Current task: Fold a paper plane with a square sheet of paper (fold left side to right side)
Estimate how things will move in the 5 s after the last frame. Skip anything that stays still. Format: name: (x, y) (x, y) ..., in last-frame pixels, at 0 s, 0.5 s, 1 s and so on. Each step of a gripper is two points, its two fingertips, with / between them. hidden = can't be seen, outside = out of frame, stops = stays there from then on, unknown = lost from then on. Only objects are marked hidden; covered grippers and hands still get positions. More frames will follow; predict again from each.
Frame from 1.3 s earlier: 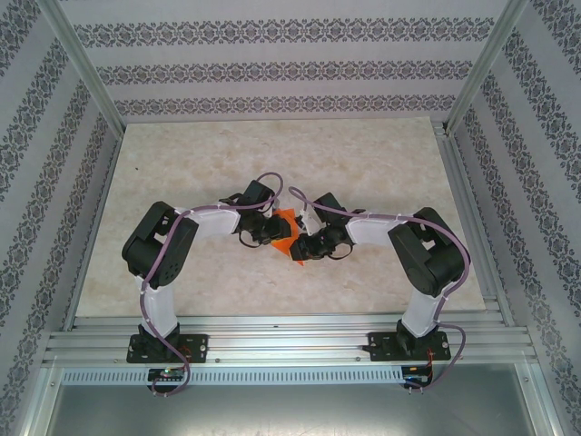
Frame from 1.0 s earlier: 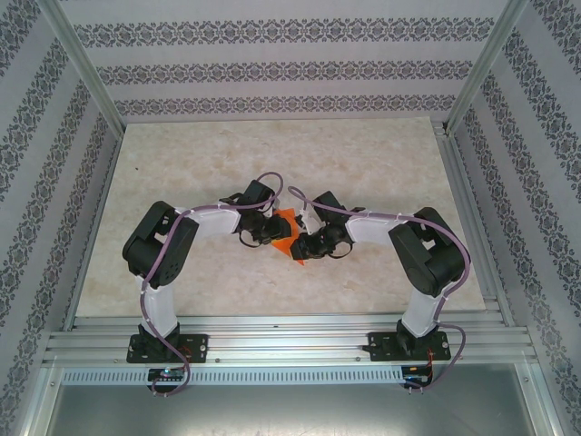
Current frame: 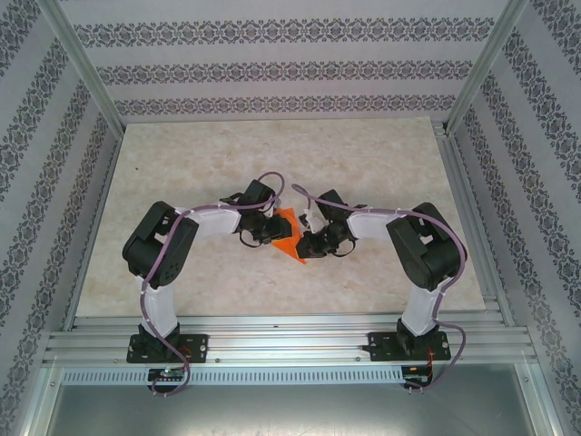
robot's left gripper: (282, 239)/(290, 236) (285, 237)/(289, 236) (295, 243)/(297, 243) (289, 234)/(292, 233) (282, 219)/(285, 218) (270, 203)/(274, 202) (276, 207)/(279, 206) (286, 220)/(288, 219) stops

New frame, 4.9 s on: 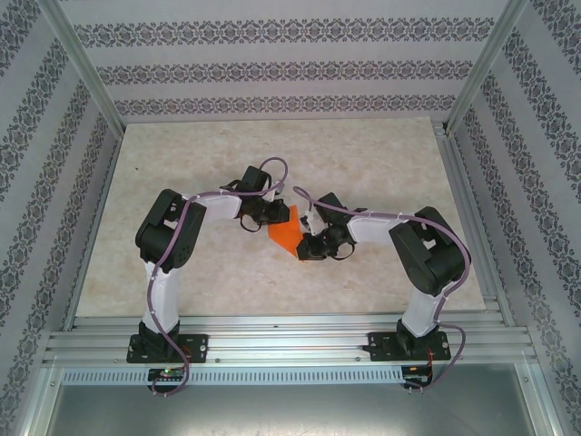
orange paper: (286, 230) (286, 229) (285, 228) (285, 227) (285, 228) (287, 222) (289, 194) (290, 181) (292, 184) (297, 189) (298, 208)
robot's left gripper: (286, 220)/(288, 219) (286, 219)/(289, 219) (277, 197)/(286, 195) (263, 218)/(274, 213) (277, 216)/(286, 210) (288, 212)/(290, 210) (289, 180)/(290, 180) (291, 164)/(292, 164) (291, 164)/(292, 164) (276, 164)/(286, 168) (183, 193)/(208, 180)
robot's right gripper: (298, 260)/(300, 260) (308, 268)/(311, 269) (302, 236)/(310, 237) (293, 228)/(301, 230) (293, 227)/(300, 229) (305, 231)/(313, 233) (318, 207)/(332, 210) (296, 212)/(302, 209) (293, 209)/(295, 208) (305, 210)/(305, 210) (317, 232)/(317, 232)

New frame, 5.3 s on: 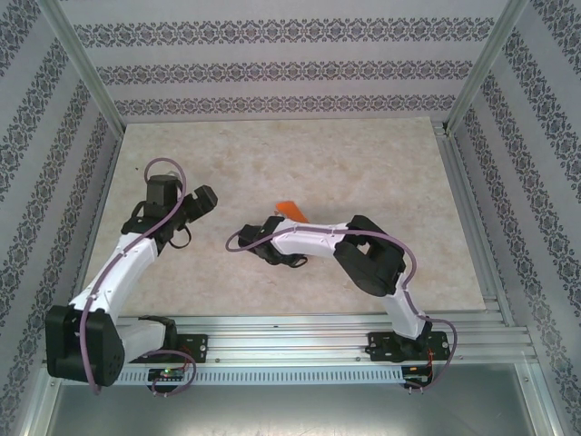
orange paper: (295, 223) (293, 229) (296, 232) (303, 233) (301, 235) (299, 237) (292, 235) (289, 231) stops
robot's left gripper: (187, 212)/(210, 197) (231, 227)/(250, 216) (277, 219)/(288, 214) (290, 215)/(291, 215) (292, 219)/(292, 219) (287, 216)/(289, 216) (249, 195)/(269, 200) (245, 223)/(268, 234) (266, 252)/(288, 267) (283, 254)/(304, 269) (286, 245)/(304, 257)
robot's right gripper: (307, 243)/(309, 241) (291, 248)/(311, 235) (321, 216)/(342, 214) (318, 218)/(329, 218) (310, 219)/(316, 219) (311, 220)/(311, 220) (301, 221)/(301, 221) stops

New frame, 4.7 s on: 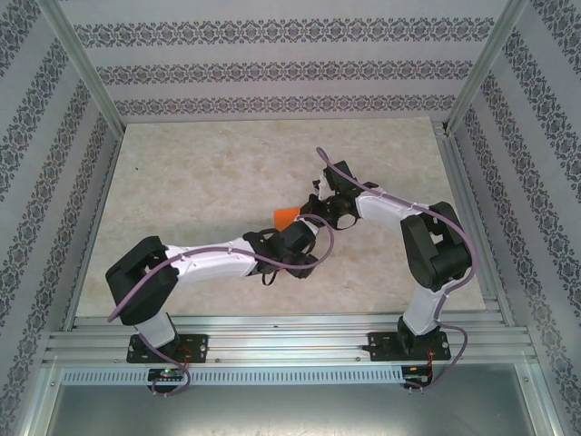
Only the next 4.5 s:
orange paper: (288, 234) (287, 234) (289, 234) (292, 233) (296, 231) (298, 228) (297, 227) (296, 226) (293, 225) (292, 220)
robot's left gripper: (288, 248)/(309, 262) (282, 246)/(299, 257) (287, 251)/(293, 254) (288, 250)/(290, 250) (294, 242)/(295, 243) (297, 239)/(298, 239) (295, 240)/(295, 240) (294, 239)/(294, 239) (293, 239)/(296, 238) (288, 239)/(297, 236)
robot's right gripper: (299, 221)/(300, 221) (298, 222)/(299, 222) (297, 221)/(302, 224) (314, 211)/(324, 215) (311, 223)/(323, 228) (304, 224)/(314, 229) (301, 228)/(309, 233) (298, 229)/(305, 233) stops

